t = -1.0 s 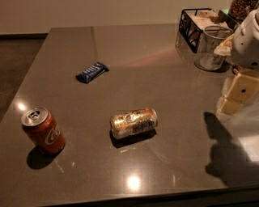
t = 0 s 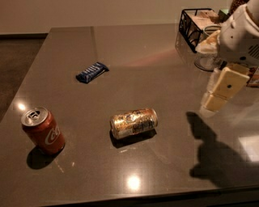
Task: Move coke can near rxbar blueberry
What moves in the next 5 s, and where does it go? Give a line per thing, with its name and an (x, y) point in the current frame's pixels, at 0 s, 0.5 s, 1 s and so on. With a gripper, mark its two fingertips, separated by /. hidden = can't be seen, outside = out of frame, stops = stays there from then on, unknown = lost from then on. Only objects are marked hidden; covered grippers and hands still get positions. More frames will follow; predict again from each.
red Coke can: (44, 131) (44, 131) (44, 131) (44, 131) (44, 131) (44, 130) (45, 129) (45, 127) (51, 110) (65, 92) (76, 79)
robot gripper with yellow fingers: (206, 114)/(197, 49) (168, 122)/(158, 54) (123, 139)/(115, 68) (90, 145)/(90, 79) (57, 151)/(66, 89) (35, 153)/(49, 98) (34, 145)/(48, 105) (34, 137)/(47, 111) (41, 117)/(52, 97) (55, 96)/(66, 80) (67, 82)/(77, 68)

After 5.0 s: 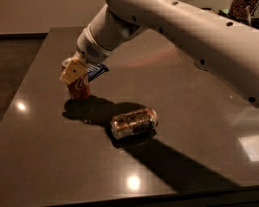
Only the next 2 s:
red Coke can: (76, 79) (85, 73) (93, 70) (96, 69) (98, 68)
robot gripper with yellow fingers: (67, 82)/(77, 68) (77, 75)/(87, 62) (85, 72)/(93, 59) (88, 73)/(98, 57) (86, 78)/(100, 52)

